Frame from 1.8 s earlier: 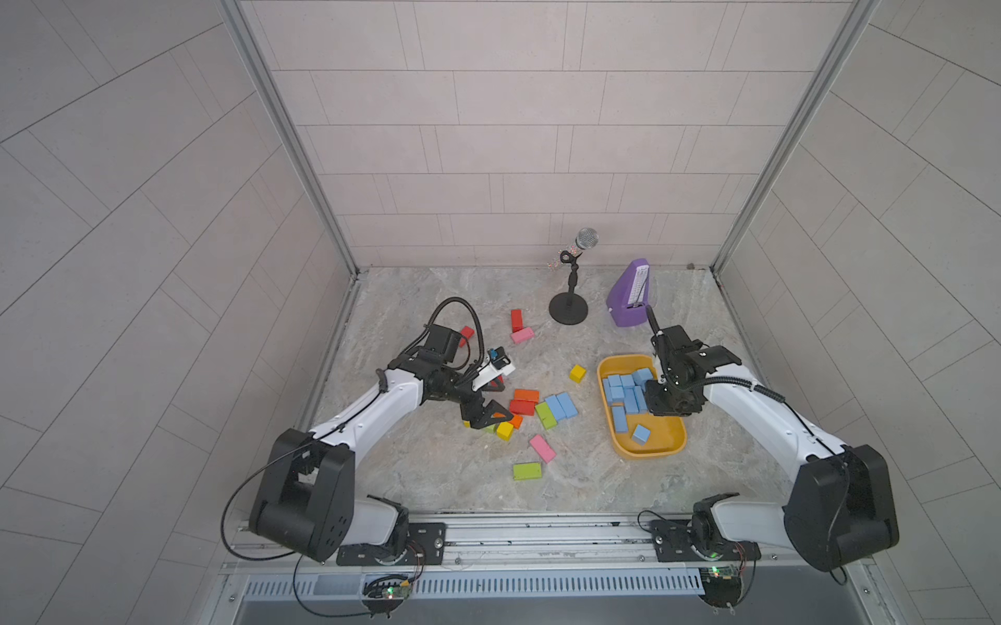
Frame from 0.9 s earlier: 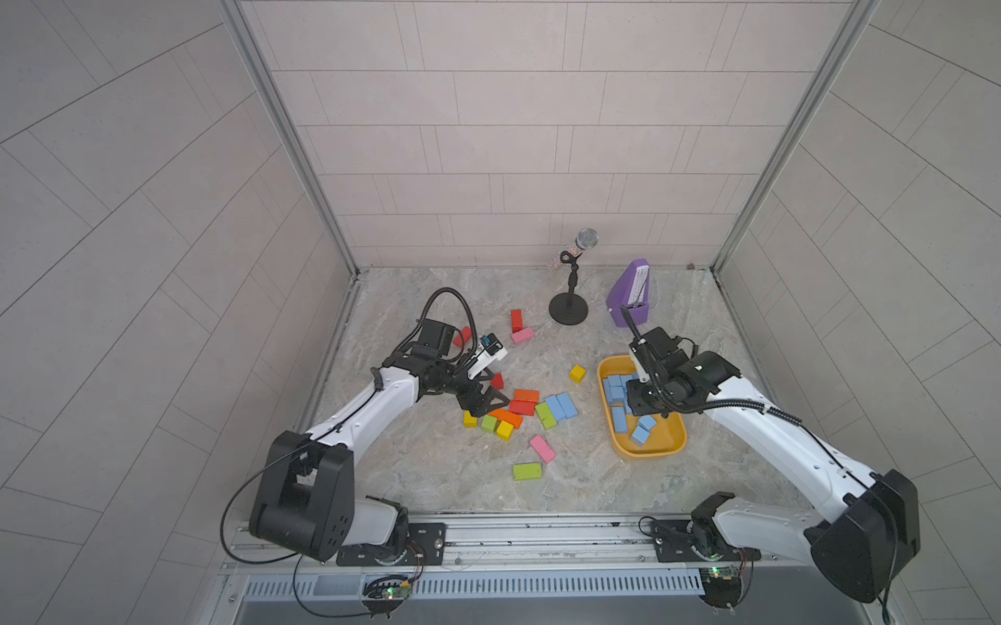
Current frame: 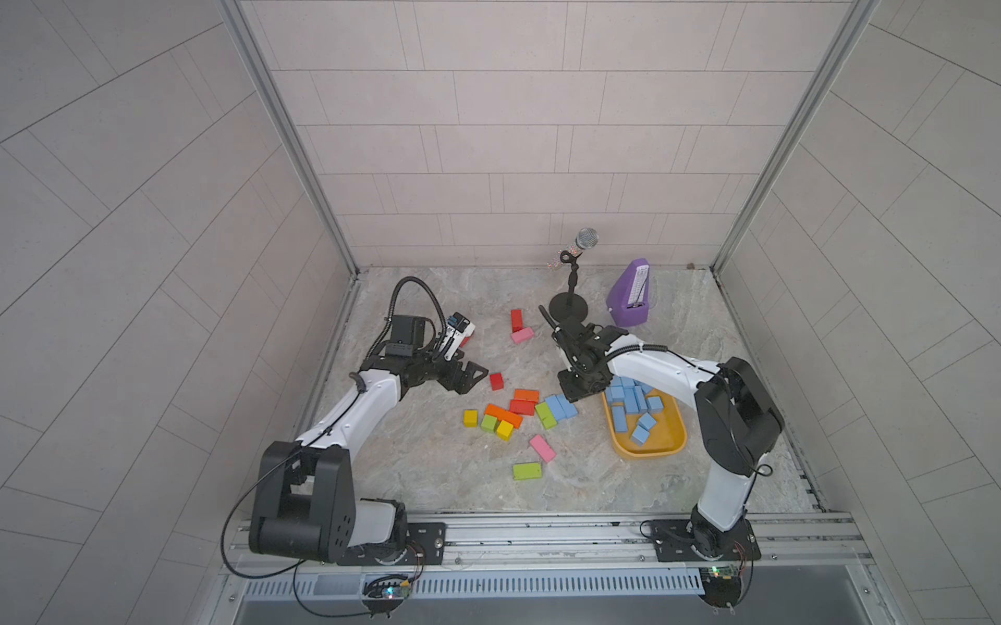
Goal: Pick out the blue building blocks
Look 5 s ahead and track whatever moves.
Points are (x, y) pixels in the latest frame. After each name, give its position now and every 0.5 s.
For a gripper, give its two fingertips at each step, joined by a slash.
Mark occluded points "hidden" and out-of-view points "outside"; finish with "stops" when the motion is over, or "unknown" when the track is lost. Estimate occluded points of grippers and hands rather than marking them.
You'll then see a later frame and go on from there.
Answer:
blue block: (566, 405) (567, 407) (570, 407) (582, 396) (646, 400) (645, 401) (638, 406) (634, 410) stops
left gripper: (488, 372)/(471, 389) (487, 372)/(471, 389) (486, 372)/(471, 389) (490, 375)/(473, 391) (504, 386)/(485, 400) (505, 387)/(486, 401) (505, 387)/(486, 402) (505, 389)/(486, 403) (499, 384)/(481, 398) (479, 366)/(463, 384) (479, 362)/(461, 381)
right gripper: (563, 392)/(574, 400) (561, 400)/(574, 399) (562, 405)/(576, 399) (573, 397)/(587, 394) (640, 397)/(651, 405) (640, 399)/(651, 406) (633, 398)/(643, 405) (629, 396)/(639, 402) (603, 398)/(614, 405) (549, 411)/(561, 419) (549, 412)/(562, 418)

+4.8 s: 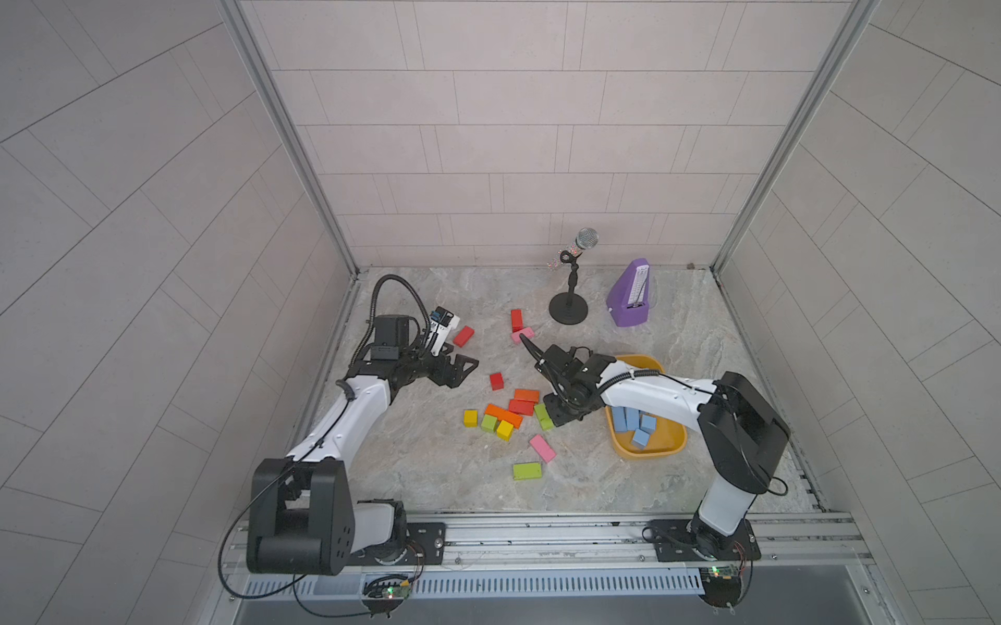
blue block: (632, 417) (632, 417) (632, 417) (632, 417) (632, 417) (628, 418) (622, 420) (616, 422) (604, 424) (593, 426) (583, 428)
blue block: hidden hidden (563, 411) (596, 400) (630, 389) (638, 383) (631, 381) (624, 380) (615, 381) (605, 383) (597, 384)
yellow tray with blue blocks: (641, 405) (641, 405) (641, 405) (641, 405) (641, 405) (635, 405) (626, 405) (616, 405) (606, 406) (596, 407) (588, 408)
left gripper: (479, 362)/(461, 381) (479, 362)/(461, 381) (479, 362)/(461, 381) (486, 370)/(469, 388) (494, 378)/(476, 394) (497, 381)/(479, 397) (497, 381)/(479, 397) (497, 381)/(479, 397) (474, 370)/(460, 381) (450, 359)/(441, 366) (432, 350)/(425, 353)
right gripper: (547, 413)/(560, 422) (552, 412)/(565, 413) (557, 411)/(571, 405) (592, 398)/(603, 399) (627, 385)/(636, 394) (638, 381)/(646, 393) (632, 384)/(640, 393) (626, 387)/(635, 394) (636, 378)/(641, 389) (647, 369)/(646, 384) (655, 360)/(650, 379)

